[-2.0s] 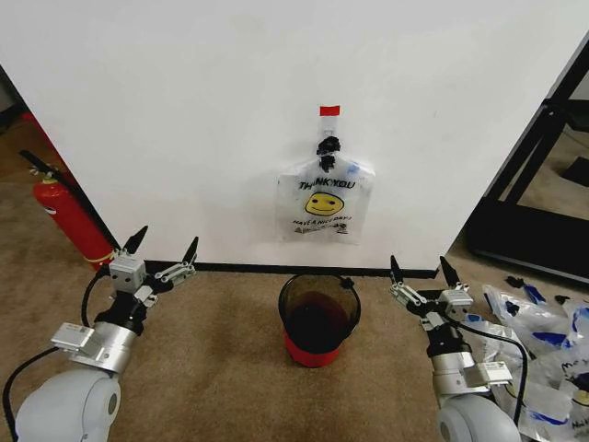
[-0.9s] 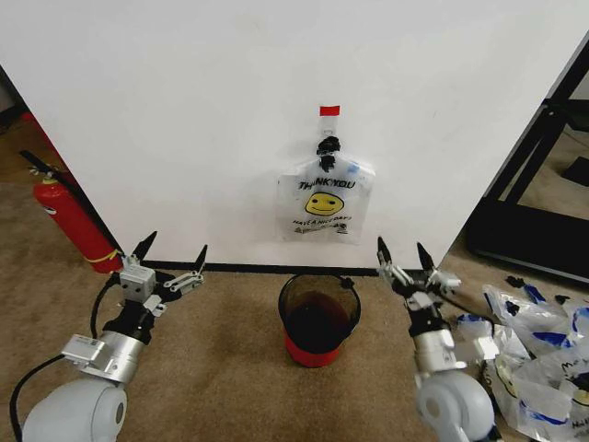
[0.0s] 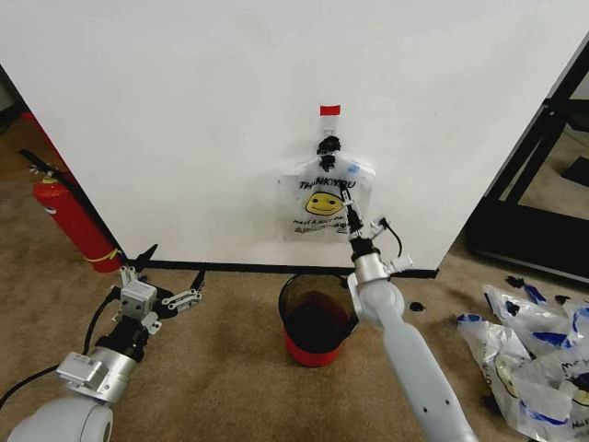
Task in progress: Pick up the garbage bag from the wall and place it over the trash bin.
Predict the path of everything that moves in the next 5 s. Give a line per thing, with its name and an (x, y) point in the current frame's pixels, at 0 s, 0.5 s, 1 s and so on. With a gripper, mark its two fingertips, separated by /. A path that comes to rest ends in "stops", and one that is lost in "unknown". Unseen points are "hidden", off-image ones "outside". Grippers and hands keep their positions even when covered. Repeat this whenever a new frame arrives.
translucent smiley plastic bag with blue handles: (325, 201) (325, 201) (325, 201) (325, 201) (325, 201) (325, 201) (325, 201) (325, 201) (324, 202) (324, 203) (323, 214)
black plastic pull tab: (327, 163) (327, 163) (327, 163) (327, 163) (327, 163) (328, 162) (329, 162) (323, 189) (317, 217) (310, 244) (318, 284)
robot's left gripper: (157, 248)/(203, 264) (161, 252)/(206, 267) (162, 253)/(206, 268) (162, 255)/(206, 271) (163, 257)/(207, 272) (164, 256)/(207, 272) (166, 258)/(210, 274) (169, 259)/(212, 275) (171, 256)/(213, 273) (163, 255)/(205, 271) (163, 256)/(206, 273)
robot's right gripper: (348, 198)/(344, 183) (339, 174)/(336, 159) (331, 175)/(326, 160) (325, 171)/(321, 159) (327, 166)/(325, 160) (331, 166)/(330, 164) (335, 166)/(335, 166) (325, 185)/(325, 185) (328, 220)/(328, 220) (311, 255)/(311, 255) (318, 292)/(318, 292)

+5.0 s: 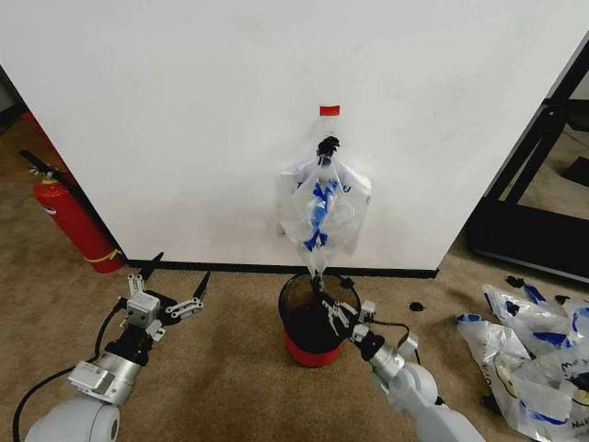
translucent smiley plastic bag with blue handles: (323, 214) (326, 221) (324, 197) (325, 192) (325, 192) (325, 192) (325, 192) (325, 192) (330, 196) (335, 200) (335, 203)
black plastic pull tab: (318, 284) (314, 310) (318, 299) (320, 292) hidden hidden hidden hidden hidden hidden hidden
robot's left gripper: (163, 256)/(206, 273) (163, 256)/(205, 273) (166, 258)/(207, 275) (169, 259)/(209, 275) (171, 259)/(212, 276) (172, 260)/(213, 278) (169, 262)/(210, 278) (170, 262)/(210, 278) (169, 261)/(209, 278) (173, 239)/(212, 256) (227, 194)/(256, 216)
robot's right gripper: (318, 292)/(318, 292) (320, 318)/(320, 318) (327, 293)/(327, 293) (345, 282)/(337, 292) (387, 224)/(366, 251) (383, 193)/(359, 218) (360, 184)/(346, 199) (355, 191)/(353, 193) (373, 215)/(373, 215) (388, 237)/(388, 237) (386, 232)/(385, 232)

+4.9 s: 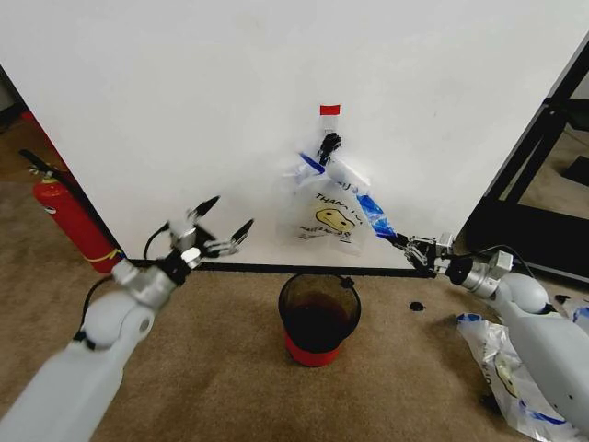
robot's left gripper: (209, 206)/(241, 226) (272, 191)/(296, 210) (297, 184)/(323, 190) (298, 188)/(334, 186) (306, 190)/(338, 182) (300, 192)/(325, 186) (307, 193)/(315, 192) (303, 210)/(303, 210) (306, 226)/(307, 226) (307, 228)/(308, 228) (304, 221)/(320, 223)
robot's right gripper: (387, 236)/(387, 236) (381, 228)/(381, 228) (383, 228)/(383, 228) (378, 232)/(378, 232) (373, 235)/(373, 235) (375, 232)/(375, 232) (377, 233)/(376, 233) (381, 226)/(381, 226) stops

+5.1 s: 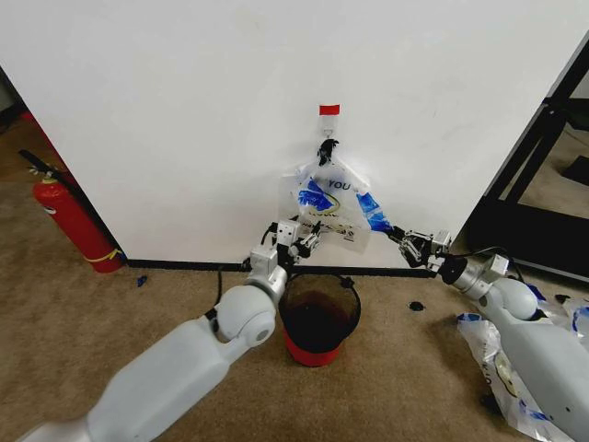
translucent smiley plastic bag with blue handles: (337, 206) (337, 206) (339, 207) (342, 206) (342, 207) (341, 211) (340, 212) (336, 218) (334, 235) (333, 258) (330, 260)
robot's left gripper: (298, 219)/(318, 224) (295, 183)/(321, 212) (308, 188)/(319, 222) (306, 181)/(314, 214) (307, 194)/(310, 213) (310, 197)/(310, 198) (303, 194)/(303, 194) (285, 205)/(285, 205) (266, 225)/(267, 225) (268, 233)/(268, 233) (255, 209)/(255, 209)
robot's right gripper: (384, 226)/(384, 226) (382, 224)/(382, 224) (385, 225)/(385, 225) (387, 225)/(387, 225) (385, 225)/(385, 225) (387, 225)/(387, 225) (391, 225)/(391, 226) (395, 238)/(395, 238) (392, 272)/(392, 273) (390, 266)/(390, 266) (405, 218)/(405, 218)

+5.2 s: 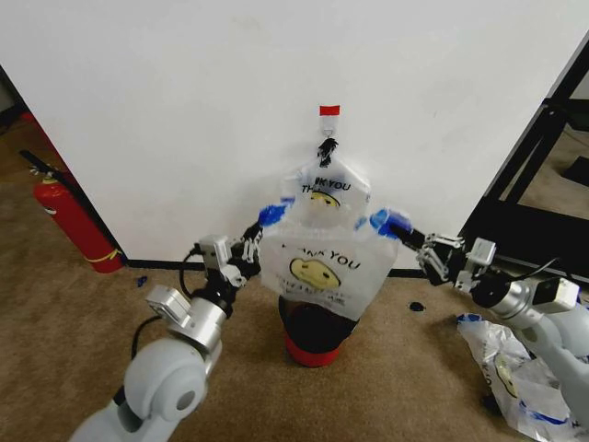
translucent smiley plastic bag with blue handles: (329, 262) (332, 269) (337, 274) (332, 294) (330, 303) (328, 297) (322, 297) (323, 306) (325, 316) (327, 319) (328, 321)
robot's left gripper: (259, 219)/(259, 219) (269, 244)/(269, 244) (278, 259)/(278, 259) (265, 284)/(265, 284) (282, 307)/(282, 306) (272, 293)/(272, 293) (264, 276)/(264, 276) (268, 309)/(268, 309) (281, 332)/(281, 332) (280, 334)/(280, 334) (280, 339)/(280, 340)
robot's right gripper: (398, 226)/(398, 226) (399, 241)/(399, 242) (403, 245)/(403, 245) (387, 288)/(387, 288) (382, 304)/(382, 304) (376, 285)/(376, 285) (360, 249)/(360, 249) (374, 312)/(374, 313) (372, 346)/(372, 346) (381, 340)/(381, 340) (378, 332)/(378, 332)

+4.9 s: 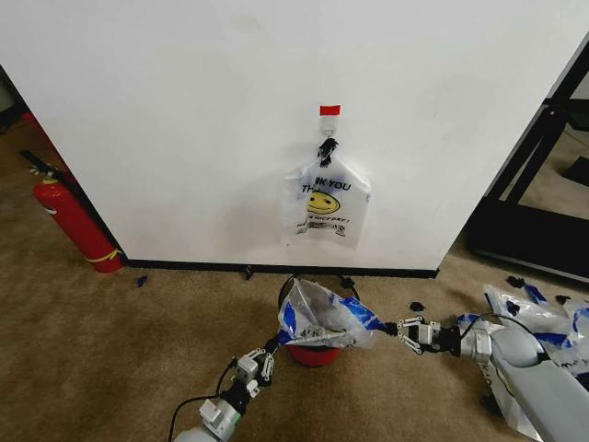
translucent smiley plastic bag with blue handles: (328, 318) (329, 336) (328, 325) (329, 324) (331, 332) (329, 336) (329, 336) (329, 336) (329, 336) (331, 338) (333, 340)
robot's left gripper: (279, 336)/(279, 336) (285, 348)/(285, 348) (276, 333)/(276, 333) (282, 344)/(282, 344) (275, 348)/(283, 356) (262, 357)/(277, 390) (246, 250)/(273, 274) (285, 258)/(307, 277) (283, 262)/(305, 281) (300, 269)/(316, 286) (303, 277)/(308, 283)
robot's right gripper: (378, 326)/(378, 326) (383, 358)/(383, 358) (378, 324)/(378, 325) (388, 326)/(388, 326) (392, 323)/(389, 334) (410, 322)/(412, 358) (411, 228)/(387, 257) (418, 214)/(389, 241) (416, 221)/(387, 248) (417, 232)/(388, 260) (419, 232)/(389, 260)

